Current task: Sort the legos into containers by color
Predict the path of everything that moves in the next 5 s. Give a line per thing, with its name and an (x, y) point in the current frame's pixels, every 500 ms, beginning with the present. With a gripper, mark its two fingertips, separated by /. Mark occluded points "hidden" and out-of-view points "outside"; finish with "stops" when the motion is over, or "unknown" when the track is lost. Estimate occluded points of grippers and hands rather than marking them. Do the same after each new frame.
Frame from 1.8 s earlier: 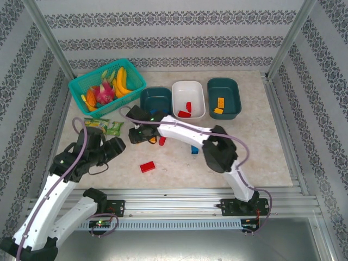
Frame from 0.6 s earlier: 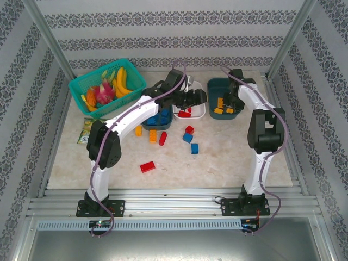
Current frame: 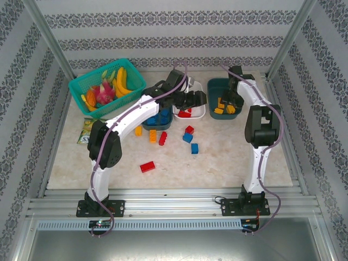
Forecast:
long red lego brick: (147, 167) (147, 167) (147, 167) (147, 167) (147, 167) hidden hidden hidden (197, 111) stops
robot's left gripper: (194, 105)/(206, 102) (179, 114)/(191, 112) (151, 148)/(164, 148) (140, 159)/(156, 165) (141, 167)/(151, 172) (148, 162)/(153, 164) (178, 121)/(184, 122) (194, 110)/(200, 109) (194, 113)/(203, 110) (164, 99)/(174, 95) (118, 142)/(129, 135)
robot's right gripper: (225, 104)/(236, 106) (216, 90)/(228, 93) (192, 136)/(204, 135) (185, 149)/(196, 148) (184, 151)/(195, 150) (183, 148)/(194, 147) (197, 112)/(210, 115) (204, 107)/(217, 112) (205, 108)/(217, 114) (173, 121)/(187, 120) (142, 134)/(155, 131)

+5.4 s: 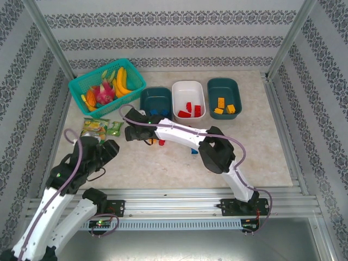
robot's left gripper: (104, 154)/(116, 146) (99, 162)/(110, 154) (101, 163)/(112, 156) (105, 161)/(117, 154) (136, 127)/(149, 122) (181, 114)/(193, 111) (192, 106)/(204, 103) (191, 114)/(204, 112) (182, 138)/(196, 138) (184, 153)/(199, 154) (191, 149)/(200, 149)
robot's right gripper: (131, 135)/(144, 133) (131, 133)/(145, 132) (135, 133)/(141, 133) (135, 136)/(141, 135) (177, 105)/(184, 106) (220, 96)/(226, 98) (226, 96)/(231, 97) (226, 97)/(234, 100) (214, 89)/(226, 93) (213, 130)/(228, 133) (213, 148)/(226, 153)

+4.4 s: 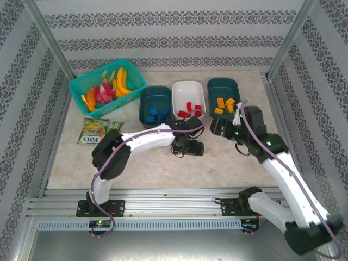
blue lego brick: hidden hidden (194, 148) hidden (167, 100) (167, 104) stops
robot's left gripper: (183, 153)/(199, 154) (190, 149)/(201, 149) (189, 146)/(194, 146) (165, 111)/(170, 109) (164, 100)/(169, 98) (164, 103)/(170, 101) (157, 99)/(168, 96) (130, 117)/(142, 112) (112, 143)/(124, 136) (112, 146)/(123, 139) (113, 146)/(125, 139)
robot's right gripper: (213, 124)/(227, 128) (213, 148)/(226, 153) (210, 149)/(223, 152) (186, 133)/(197, 135) (177, 117)/(189, 121) (175, 109)/(187, 113) (170, 118)/(185, 118) (160, 134)/(175, 131) (145, 137)/(156, 135) (154, 143)/(166, 141) (158, 143)/(168, 143)

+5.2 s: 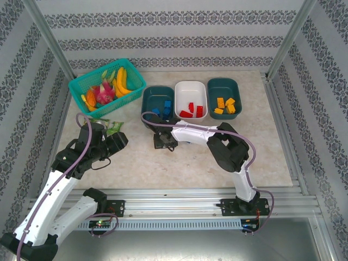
robot's left gripper: (114, 146)/(125, 139) (116, 145)/(127, 138) (125, 143)/(136, 137) (145, 124)/(155, 118) (158, 108)/(168, 103) (161, 107)/(172, 102) (167, 125)/(179, 124) (177, 139)/(190, 144) (181, 137)/(193, 142) (181, 139)/(188, 142) (160, 112)/(167, 113)
robot's right gripper: (160, 145)/(169, 144) (161, 144)/(166, 143) (172, 145)/(176, 145) (182, 102)/(186, 103) (183, 99)/(186, 100) (180, 102)/(188, 104) (190, 99)/(199, 101) (203, 146)/(219, 149) (205, 153)/(220, 158) (205, 152)/(218, 157) (182, 136)/(196, 135)

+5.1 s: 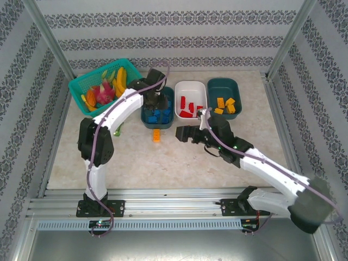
long yellow lego brick: (157, 135) (157, 135) (157, 135) (157, 135) hidden hidden hidden hidden hidden hidden (218, 91)
robot's left gripper: (156, 107)/(164, 107) (155, 98)/(162, 97) (154, 104)/(164, 102) (146, 96)/(158, 93) (114, 142)/(126, 136) (108, 157)/(120, 150) (107, 156)/(119, 149) (115, 154)/(126, 147) (151, 124)/(162, 119) (176, 97)/(187, 92) (183, 94)/(194, 90)
robot's right gripper: (177, 129)/(191, 129) (165, 106)/(180, 108) (166, 110)/(181, 112) (158, 117)/(175, 116) (148, 136)/(165, 134) (150, 139)/(164, 137) (154, 138)/(160, 137) (162, 144)/(167, 144) (200, 114)/(206, 115) (214, 89)/(219, 91) (215, 90)/(220, 93)

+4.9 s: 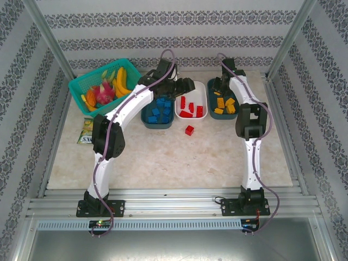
small red lego brick: (189, 130) (189, 130) (189, 130) hidden (189, 130) hidden hidden hidden hidden (198, 99) (199, 99)
robot's left gripper: (183, 93)/(193, 89) (184, 102)/(195, 98) (180, 130)/(193, 130) (182, 134)/(195, 137) (186, 129)/(195, 132) (187, 130)/(193, 132) (192, 101)/(197, 101) (189, 97)/(195, 96) (192, 93)/(197, 92) (190, 99)/(198, 97) (187, 89)/(197, 85)
robot's right gripper: (216, 90)/(220, 93) (213, 89)/(222, 93) (210, 100)/(220, 104) (210, 143)/(219, 147) (209, 147)/(218, 153) (210, 145)/(218, 150) (210, 117)/(220, 122) (207, 102)/(216, 110) (206, 102)/(215, 109) (206, 102)/(215, 109) (210, 105)/(224, 112)

